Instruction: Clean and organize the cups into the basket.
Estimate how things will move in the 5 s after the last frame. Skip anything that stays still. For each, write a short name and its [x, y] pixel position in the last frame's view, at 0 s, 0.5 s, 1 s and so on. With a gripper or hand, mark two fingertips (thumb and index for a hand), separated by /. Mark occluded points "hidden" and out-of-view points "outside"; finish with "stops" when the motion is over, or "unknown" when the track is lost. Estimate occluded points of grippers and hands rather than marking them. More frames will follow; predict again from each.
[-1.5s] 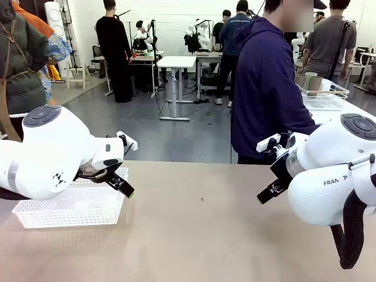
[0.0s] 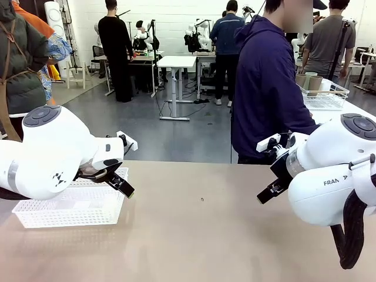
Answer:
blue cloth: hidden hidden hidden hidden [340, 130] [341, 130] [335, 118] [326, 97] [322, 91] [327, 82] [330, 74]
hand on the left: outside outside outside outside [340, 139]/[344, 143] [341, 132]/[345, 137] [335, 116]/[340, 119] [324, 96]/[330, 97] [325, 86]/[332, 88] [326, 76]/[333, 80] [327, 67]/[334, 69]
hand on the right: [310, 113]/[313, 116] outside outside outside [310, 113]/[313, 116] outside outside [312, 78]/[323, 73] [315, 78]/[324, 76] outside outside
robot's left gripper: [130, 195]/[112, 182] [122, 192]/[104, 175] [94, 163]/[74, 142] [98, 170]/[79, 150] [76, 135]/[73, 138] [20, 97]/[34, 126] outside outside stops
robot's right gripper: [279, 187]/[259, 200] [292, 169]/[269, 184] [326, 153]/[295, 175] [317, 158]/[288, 177] [338, 149]/[328, 150] outside outside outside outside stops

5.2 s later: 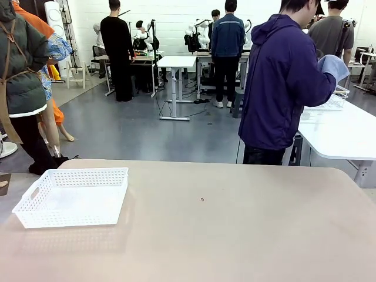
blue cloth: [332, 72] [330, 87] [327, 96] [325, 96] [326, 94] [327, 83] [331, 84] [332, 95] [325, 101] [322, 102] [331, 114]
hand on the left: [327, 64]/[334, 66] [330, 77]/[336, 80] [332, 86]/[338, 90] [331, 85]/[338, 88] [331, 83]/[339, 85] [332, 74]/[340, 73] [330, 75]/[339, 75] [328, 85]/[339, 88] [328, 90]/[337, 94] [327, 92]/[336, 96] [330, 107]/[335, 113]
hand on the right: outside outside outside outside outside outside outside [324, 79]/[335, 80] [331, 78]/[345, 90] [330, 76]/[345, 90] [323, 75]/[337, 87]

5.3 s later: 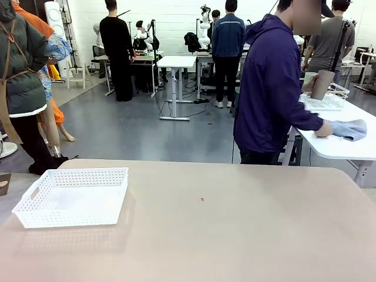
brown cup: [322, 85] [315, 112] [301, 174] [302, 202] stops
brown cup: [314, 86] [314, 86] [314, 86] hidden [314, 86] [314, 86] [314, 86] hidden hidden [320, 70] hidden
blue cloth: [344, 129] [340, 129] [340, 129] [340, 129] [340, 128] [337, 124] [332, 112] [329, 94] [328, 91] [336, 78] [329, 82]
hand on the left: [331, 125]/[332, 131] [314, 115]/[318, 121] [289, 170]/[293, 187] [294, 188]/[297, 204] [318, 145]/[324, 155] [343, 124]/[346, 132] [340, 113]/[344, 119] [326, 90]/[333, 94] [324, 83]/[332, 86] [329, 71]/[337, 73] [329, 72]/[335, 75]
hand on the right: [317, 76]/[328, 88] [319, 92]/[337, 100] [342, 112]/[354, 111] [338, 117]/[347, 116] [330, 116]/[338, 118] [325, 108]/[332, 108] [320, 104]/[324, 100] outside outside [316, 68]/[327, 61] outside
robot's left gripper: outside outside outside outside outside [0, 112]/outside [25, 141]/outside [26, 159]/outside [25, 162]/outside [23, 172]/outside [28, 179]/outside
robot's right gripper: outside outside outside outside outside outside outside outside outside [370, 186]/outside [366, 192]/outside

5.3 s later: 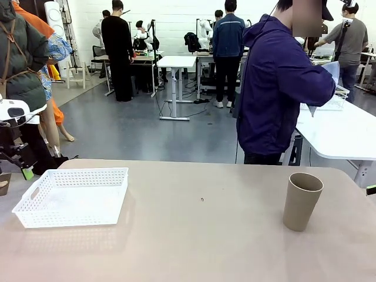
blue cloth: [325, 84] [323, 87] [321, 89] [323, 90] [324, 83] [330, 86] [335, 90] [335, 96] [332, 99] [328, 95] [327, 94]
hand on the left: [329, 73]/[334, 76] [327, 73]/[332, 76] [326, 73]/[331, 76] [327, 76]/[334, 78] [325, 74]/[334, 75] [328, 79]/[338, 81] [332, 84]/[342, 87] [333, 88]/[344, 92] [333, 90]/[343, 95] [330, 87]/[339, 91] [330, 85]/[338, 90]
hand on the right: outside outside outside outside outside outside [321, 82]/[333, 75] [329, 82]/[344, 79] [336, 79]/[350, 86] [334, 74]/[347, 86] outside
robot's left gripper: [28, 178]/outside [26, 171]/[0, 169] [41, 171]/[16, 171] [50, 175]/[26, 175] [50, 177]/[27, 178] [54, 180]/[31, 180] stops
robot's right gripper: [366, 191]/outside [365, 191]/outside [361, 193]/outside [360, 193]/outside [359, 192]/outside [351, 193]/outside [328, 198]/[350, 222] [315, 207]/[335, 230] [315, 206]/[334, 229] [312, 206]/[330, 228] [305, 200]/[317, 221]

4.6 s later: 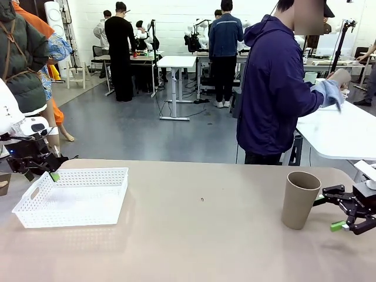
white perforated basket: [73, 198] [73, 198] [73, 198] [73, 198] [73, 198] [74, 199] [73, 201] [81, 195] [95, 188] [117, 194] [145, 196]
brown cup: [300, 200] [300, 200] [299, 200] [299, 200] [299, 200] [299, 200] [301, 198] [307, 190] [318, 169] [328, 139] [330, 130]
brown cup: [337, 81] [336, 86] [335, 91] [334, 96] hidden hidden [331, 80] [330, 81] [333, 86] hidden hidden
blue cloth: [327, 95] [328, 94] [329, 93] [330, 92] [334, 97] [333, 97] [333, 94] [329, 104] [333, 103] [334, 93] [340, 92]
hand on the left: [329, 86]/[338, 90] [330, 85]/[338, 90] [331, 85]/[339, 90] [332, 84]/[340, 90] [336, 86]/[342, 92] [337, 87]/[344, 90] [331, 85]/[341, 87] [329, 92]/[335, 97] [333, 96]/[338, 102] [335, 84]/[342, 89] [333, 85]/[344, 87]
hand on the right: [334, 73]/[347, 86] outside outside outside outside outside [322, 79]/[335, 72] [322, 82]/[336, 82] [325, 86]/[337, 89] outside outside
robot's left gripper: [55, 180]/[32, 180] [55, 180]/[33, 180] [55, 183]/[32, 183] [55, 187]/[33, 187] [48, 190]/[44, 190] [50, 190]/[42, 189] [46, 189]/[45, 189] [47, 189]/[45, 189] [61, 176]/[59, 176] [84, 178]/[82, 177] [109, 178]/[107, 178]
robot's right gripper: [311, 204]/[327, 226] [303, 200]/[314, 220] [291, 200]/[302, 220] [286, 197]/[297, 216] [283, 206]/[286, 210] [283, 203]/[289, 212] [283, 202]/[290, 213] [285, 198]/[295, 215] [299, 169]/[308, 186] [308, 140]/[316, 155] [310, 129]/[317, 143]

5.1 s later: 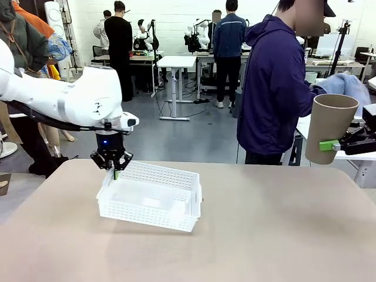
white perforated basket: [151, 196] [179, 199] [188, 199] stops
brown cup: [330, 129] [330, 131] [330, 131] [289, 130] [230, 134] [209, 159] [209, 167] [207, 177] [205, 189] [206, 199] [206, 203]
brown cup: hidden [334, 85] [330, 82] hidden hidden hidden hidden hidden hidden hidden [332, 109]
blue cloth: [341, 92] [332, 94] [330, 95] [334, 98] [337, 103] [337, 108] [344, 115] [342, 130] [338, 133] [337, 133] [335, 130]
hand on the left: [333, 85]/[344, 87] [331, 86]/[341, 89] [327, 87]/[337, 90] outside outside [330, 98]/[338, 103] [342, 108]/[347, 113] [333, 128]/[335, 135] outside outside [336, 115]/[341, 116]
hand on the right: outside [331, 76]/[344, 86] [323, 78]/[336, 81] outside outside [320, 86]/[328, 83] outside outside outside outside [314, 110]/[317, 112]
robot's left gripper: [114, 179]/[112, 178] [140, 182]/[138, 182] [150, 183]/[148, 183] stops
robot's right gripper: [310, 131]/[317, 144] [309, 133]/[316, 146] [309, 133]/[316, 146] [283, 131]/[294, 147] [219, 145]/[224, 156] [210, 166]/[209, 177] [211, 169]/[210, 180] [209, 179]/[208, 190] [206, 194]/[204, 206] [208, 197]/[205, 210] [206, 185]/[204, 199]

